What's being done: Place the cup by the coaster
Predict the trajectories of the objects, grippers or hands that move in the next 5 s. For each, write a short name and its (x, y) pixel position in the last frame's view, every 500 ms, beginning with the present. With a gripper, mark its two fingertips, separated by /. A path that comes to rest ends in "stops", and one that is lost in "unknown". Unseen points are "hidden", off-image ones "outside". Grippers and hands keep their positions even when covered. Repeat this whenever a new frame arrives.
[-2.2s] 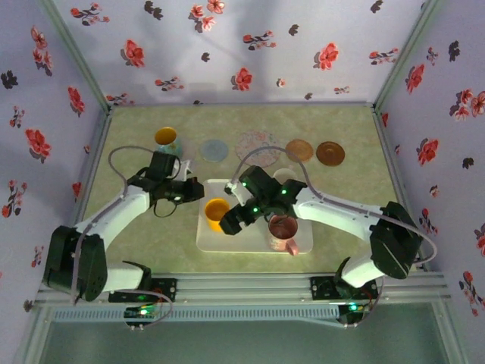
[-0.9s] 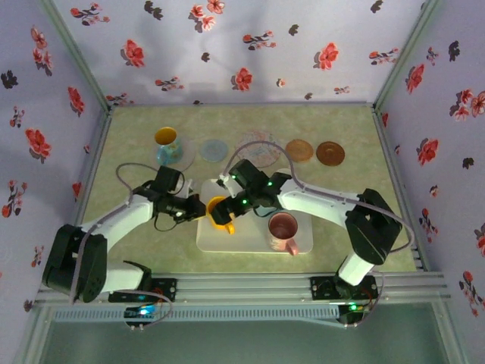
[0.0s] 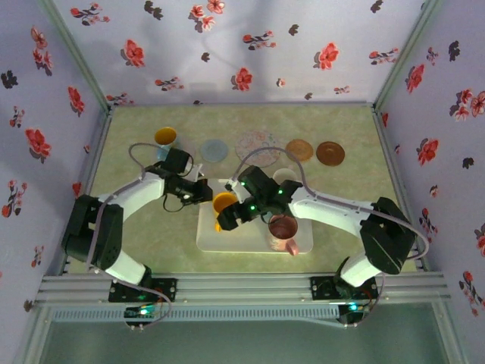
yellow mug: (225, 209) (225, 209) (225, 209) (225, 209) (225, 209) (225, 209) (225, 209) (225, 209) (225, 209) (226, 189) (222, 167)
robot's left gripper: (213, 199)/(213, 199) (213, 192)/(213, 192) (201, 181)/(205, 181) (195, 202)/(212, 206) (204, 216)/(225, 226) (209, 221)/(224, 229) (215, 220)/(224, 226) (217, 221)/(222, 223) (218, 220)/(221, 222) (218, 202)/(222, 203) (212, 180)/(215, 181)
robot's right gripper: (221, 223)/(239, 213) (223, 221)/(241, 210) (232, 211)/(253, 196) (246, 215)/(267, 199) (254, 224)/(274, 206) (256, 223)/(277, 206) (256, 221)/(277, 204) (256, 221)/(277, 204) (256, 220)/(277, 203) (256, 207)/(279, 191) (259, 187)/(285, 175)

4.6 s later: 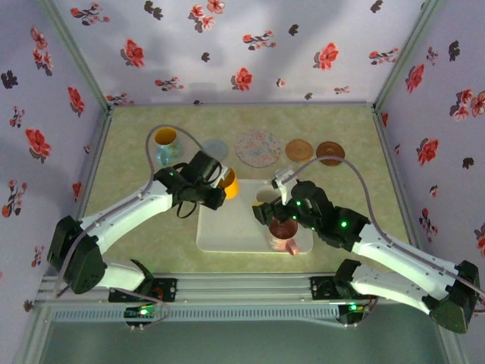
yellow mug: (226, 184) (221, 162) (222, 149) (225, 141) (220, 141) (215, 140) stops
robot's left gripper: (218, 196)/(221, 198) (213, 176)/(216, 177) (216, 161)/(219, 162) (220, 152)/(223, 153) (215, 147)/(218, 148) (210, 149)/(213, 150) (208, 152)/(211, 153) (206, 152)/(211, 154) (204, 154)/(212, 156) (200, 149)/(214, 153) (192, 131)/(217, 138)
robot's right gripper: (256, 203)/(280, 187) (259, 184)/(285, 172) (259, 172)/(285, 166) (259, 169)/(285, 164) (258, 164)/(283, 160) (253, 165)/(277, 160) (253, 165)/(277, 160) (253, 165)/(277, 161) (253, 165)/(276, 161) (254, 165)/(278, 160) (266, 169)/(292, 162)

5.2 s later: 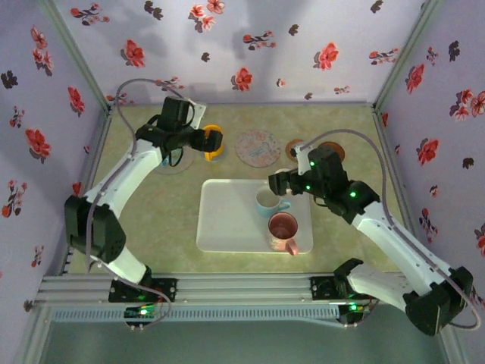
robot's left gripper: (192, 131)/(217, 138) (199, 141)/(222, 152) (206, 158)/(225, 175) (206, 173)/(223, 192) (207, 180)/(223, 200) (207, 182)/(223, 202) (211, 190)/(225, 212) (215, 194)/(228, 217) stops
robot's right gripper: (273, 176)/(299, 168) (278, 196)/(303, 185) (276, 215)/(301, 203) (280, 227)/(305, 216) (281, 239)/(305, 228) (278, 247)/(300, 236) (283, 249)/(303, 239) (283, 248)/(300, 240) (284, 248)/(296, 242) (287, 247)/(295, 243) (289, 245)/(294, 243)

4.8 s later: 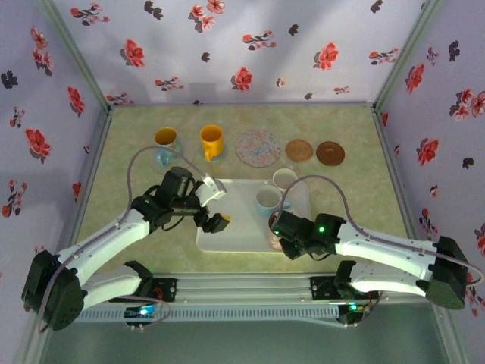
pink patterned mug: (283, 231) (283, 231) (287, 231) (289, 224) (286, 217) (284, 196) (288, 180) (282, 166) (273, 153) (264, 147) (257, 140)
robot's left gripper: (218, 196)/(230, 219) (218, 196)/(230, 219) (219, 196)/(231, 219) (219, 194)/(231, 217) (222, 187)/(234, 210) (223, 170)/(239, 193) (220, 156)/(238, 176) (217, 150)/(237, 167) (214, 149)/(234, 164) stops
robot's right gripper: (288, 246)/(294, 243) (290, 245)/(295, 243) (294, 246)/(299, 243) (296, 240)/(301, 237) (294, 234)/(299, 231) (291, 213)/(297, 210) (295, 195)/(301, 193) (287, 182)/(292, 180) (277, 169)/(283, 168) (266, 164)/(271, 163) (259, 153)/(264, 152)

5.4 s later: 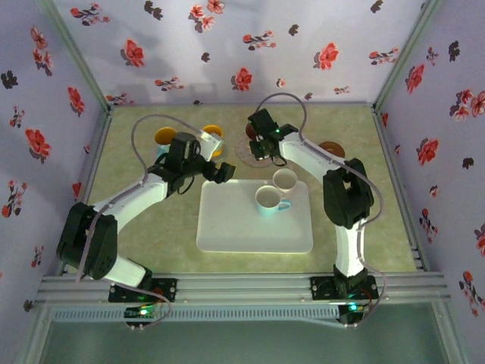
robot's left gripper: (214, 151)/(233, 165) (213, 153)/(232, 167) (213, 153)/(232, 167) (213, 153)/(233, 167) (213, 153)/(233, 167) (214, 140)/(234, 156) (217, 141)/(237, 161) (216, 155)/(234, 175) (216, 168)/(233, 188) (216, 172)/(233, 192) (216, 172)/(233, 192)
robot's right gripper: (261, 150)/(266, 149) (264, 153)/(268, 152) (263, 153)/(269, 152) (259, 152)/(272, 149) (257, 141)/(279, 138) (262, 139)/(290, 135) (274, 146)/(303, 141) (282, 170)/(311, 162) (282, 194)/(309, 186) (273, 198)/(298, 195) (271, 199)/(296, 197)

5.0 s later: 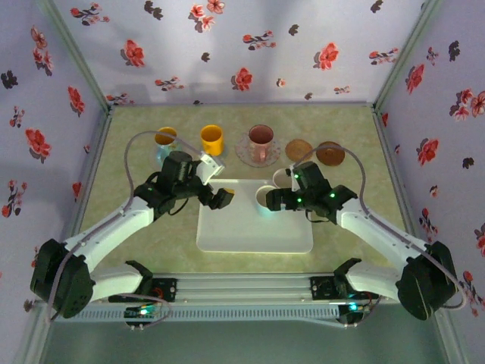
robot's left gripper: (216, 172)/(233, 192) (217, 173)/(234, 193) (217, 173)/(234, 192) (218, 173)/(234, 192) (218, 172)/(235, 191) (218, 174)/(234, 193) (221, 185)/(234, 205) (220, 199)/(231, 221) (216, 205)/(227, 228) stops
robot's right gripper: (271, 199)/(295, 197) (266, 199)/(290, 198) (263, 202)/(285, 201) (260, 211)/(283, 209) (257, 215)/(280, 213) (268, 215)/(292, 211) (271, 222)/(291, 217) (274, 222)/(290, 217) (273, 220)/(285, 216) (275, 219)/(282, 216) (275, 216)/(279, 215)

